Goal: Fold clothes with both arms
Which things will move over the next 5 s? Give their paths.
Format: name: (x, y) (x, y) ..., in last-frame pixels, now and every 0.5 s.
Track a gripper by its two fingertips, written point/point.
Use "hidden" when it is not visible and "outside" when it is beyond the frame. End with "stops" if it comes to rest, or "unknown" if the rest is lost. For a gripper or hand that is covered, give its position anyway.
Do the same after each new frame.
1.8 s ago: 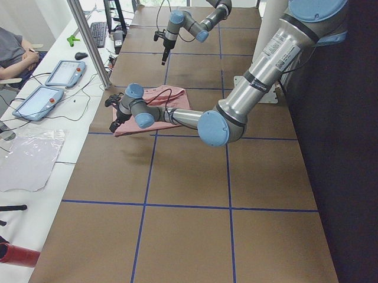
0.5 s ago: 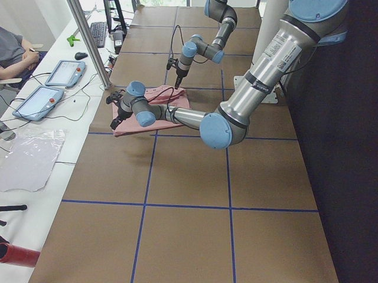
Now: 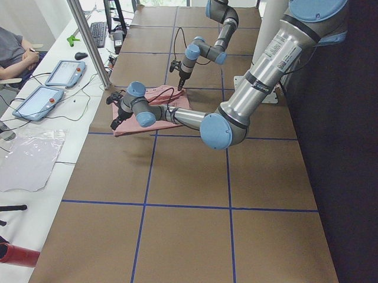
pink shirt: (152, 110) (159, 106) (166, 103) (172, 99) (176, 96) (180, 94) stops
robot's left gripper: (114, 129)/(124, 120) (115, 130)/(125, 121) (115, 129)/(125, 120) (116, 128)/(126, 119) (117, 125)/(127, 116) (139, 114)/(146, 103) (184, 97)/(187, 85) (208, 101)/(207, 90) (215, 107)/(213, 98) (217, 108)/(216, 99) (218, 108)/(216, 99)
robot's right gripper: (180, 91)/(181, 87) (181, 90)/(181, 90) (184, 85)/(184, 85) (205, 75)/(205, 75) (211, 75)/(211, 73) (210, 69)/(211, 63) (206, 65)/(206, 59) stops

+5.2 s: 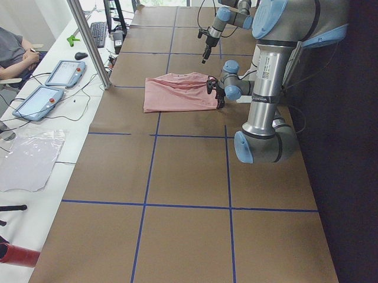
robot's right gripper: (203, 64)/(204, 58) (203, 64)/(204, 58) (203, 64)/(204, 58) (203, 64)/(204, 58) (203, 64)/(204, 58) (203, 65)/(204, 59) (203, 71)/(205, 65) (205, 78)/(207, 72) (207, 79)/(209, 74) stops

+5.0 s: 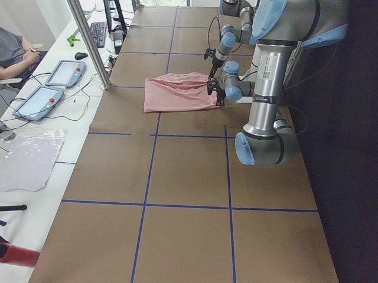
pink shirt: (181, 93) (181, 93) (181, 93) (181, 93) (184, 91) (191, 87) stops
robot's left gripper: (217, 105)/(217, 105) (217, 105)/(217, 105) (217, 105)/(217, 105) (217, 105)/(217, 105) (217, 100)/(217, 100) (225, 81)/(225, 80) (224, 74)/(224, 74) (195, 81)/(195, 81) (163, 98)/(164, 94) (160, 97)/(165, 86) (157, 93)/(165, 83)
robot's right gripper: (209, 80)/(211, 76) (210, 80)/(212, 76) (210, 80)/(211, 77) (211, 79)/(211, 79) (211, 72)/(211, 72) (217, 52)/(218, 52) (218, 50)/(218, 50) (195, 59)/(195, 59) (166, 70)/(168, 67) (160, 66)/(163, 59) (161, 48)/(162, 41)

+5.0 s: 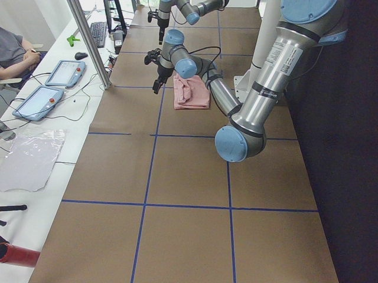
robot's left gripper: (157, 93)/(164, 84) (133, 118)/(147, 109) (137, 176)/(150, 160) (162, 215)/(169, 194) (173, 216)/(178, 195) (166, 216)/(171, 195) (163, 216)/(170, 195) (165, 217)/(171, 196) (168, 216)/(173, 195) stops
robot's right gripper: (161, 47)/(162, 40) (165, 18)/(163, 11) (181, 8)/(180, 3) (190, 10)/(189, 5) stops

